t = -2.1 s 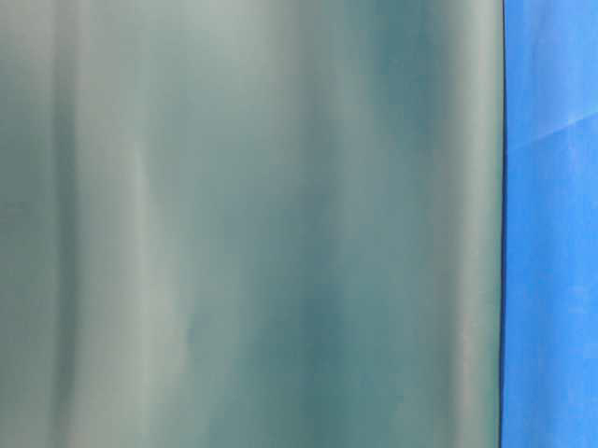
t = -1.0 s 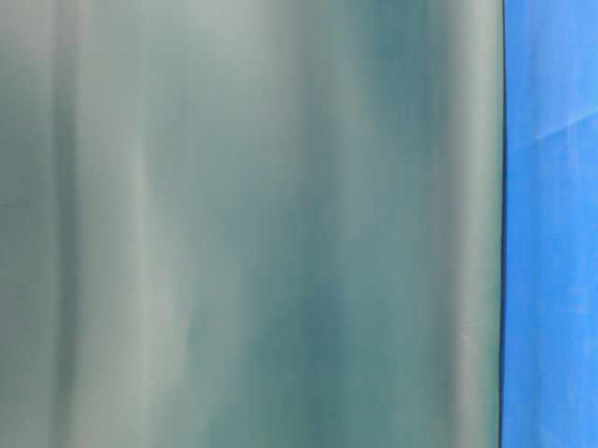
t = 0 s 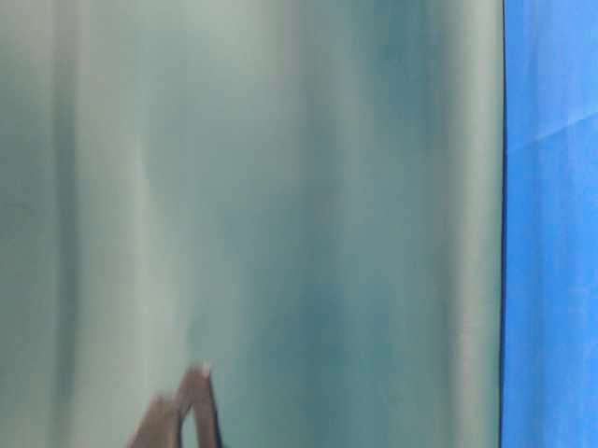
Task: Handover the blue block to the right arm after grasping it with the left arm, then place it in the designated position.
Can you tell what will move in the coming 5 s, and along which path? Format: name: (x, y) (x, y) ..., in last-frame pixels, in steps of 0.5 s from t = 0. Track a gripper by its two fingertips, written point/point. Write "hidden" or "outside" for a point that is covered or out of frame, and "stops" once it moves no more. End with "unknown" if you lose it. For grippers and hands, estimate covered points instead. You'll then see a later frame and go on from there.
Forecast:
left gripper: (166, 397)/(199, 368) (183, 153)/(211, 167) (195, 88)/(221, 115) (278, 65)/(290, 96) (355, 76)/(349, 104) (362, 82)/(354, 110) (370, 84)/(360, 112) (437, 89)/(419, 121) (581, 101)/(553, 138) outside outside

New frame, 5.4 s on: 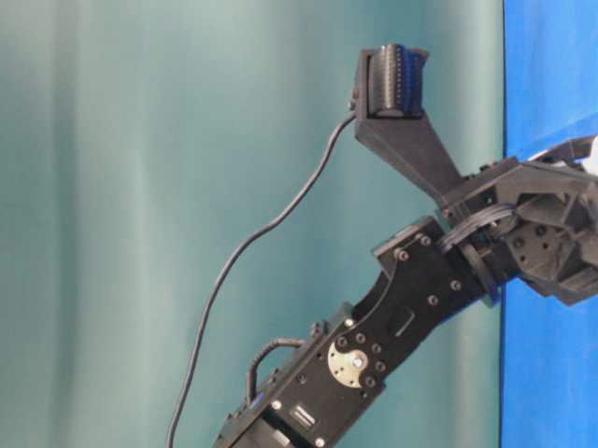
blue block: hidden hidden hidden (272, 119) (273, 120) (273, 121) (267, 119) (211, 159) (142, 209) (101, 240) (99, 240)
left gripper: outside outside outside (309, 111)/(283, 163) (310, 112)/(284, 164) (310, 112)/(284, 164) (304, 108)/(279, 162) (238, 144)/(233, 191) (158, 190)/(177, 229) (109, 217)/(143, 252) (107, 217)/(142, 252)

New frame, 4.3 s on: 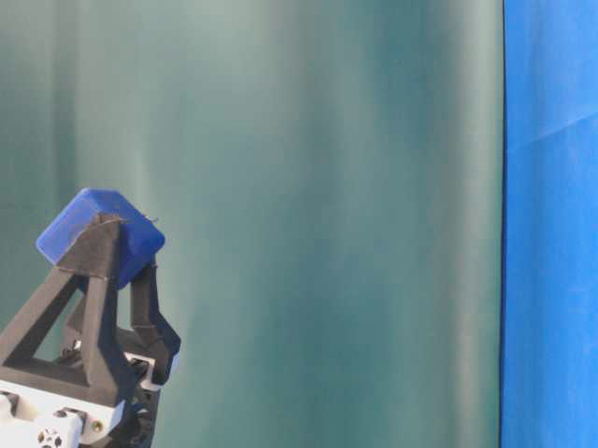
right gripper: outside outside outside outside outside outside outside outside outside (75, 95)/(180, 71) (57, 211)/(167, 193)

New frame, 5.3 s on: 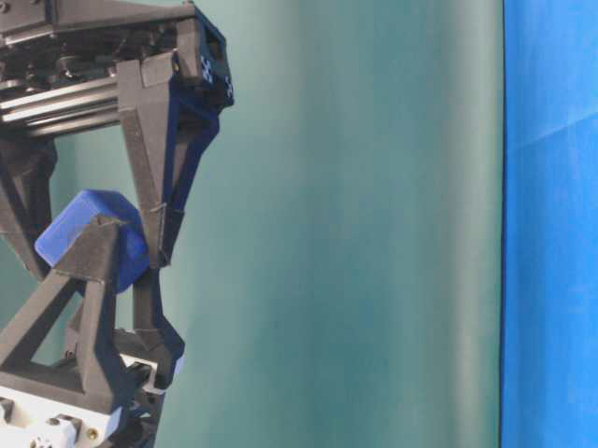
blue block: (96, 242) (98, 242) (95, 241) (84, 228) (92, 183) (88, 119) (87, 108) (77, 99) (90, 83) (83, 73) (82, 72)
left gripper: (109, 218)/(146, 254) (110, 218)/(148, 255) (104, 219)/(146, 254) (81, 229)/(139, 253) (73, 275)/(131, 267) (68, 326)/(124, 303) stops
right gripper: (47, 279)/(159, 266) (52, 276)/(163, 267) (49, 275)/(159, 266) (39, 262)/(145, 252) (54, 225)/(144, 207) (56, 167)/(135, 146) (58, 158)/(133, 136) (54, 149)/(108, 122) (84, 139)/(91, 110) (91, 130)/(76, 103) (92, 129)/(74, 102)

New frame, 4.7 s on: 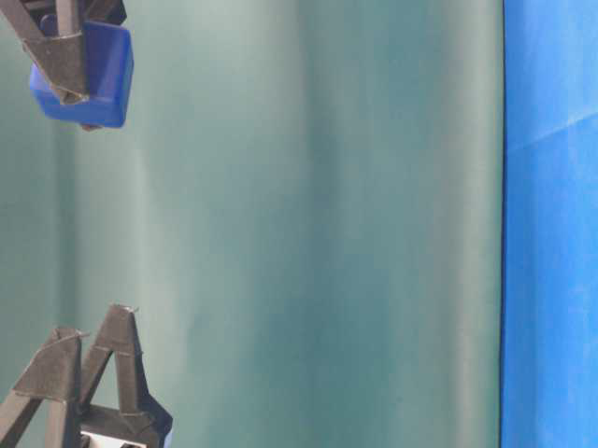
blue block: (81, 72) (83, 72) (85, 72) (114, 61) (150, 47) (176, 32) (179, 31) (212, 45) (321, 91) (476, 157) (591, 205)
right gripper: (91, 129)/(73, 102) (92, 128)/(75, 102) (94, 128)/(77, 102) (126, 117)/(111, 92) (165, 104)/(153, 79) (191, 86)/(183, 57) (194, 85)/(186, 55) (226, 99)/(225, 72) (332, 144)/(337, 121) (485, 204)/(487, 185) (596, 247)/(596, 233)

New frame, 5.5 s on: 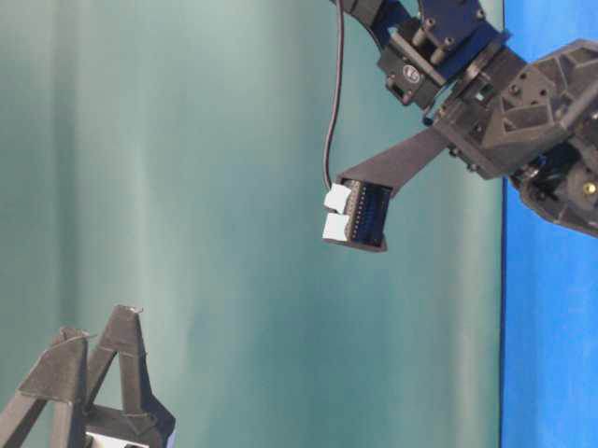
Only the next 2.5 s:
right gripper: outside outside outside outside (412, 168)/(437, 161) (256, 91)/(264, 82)

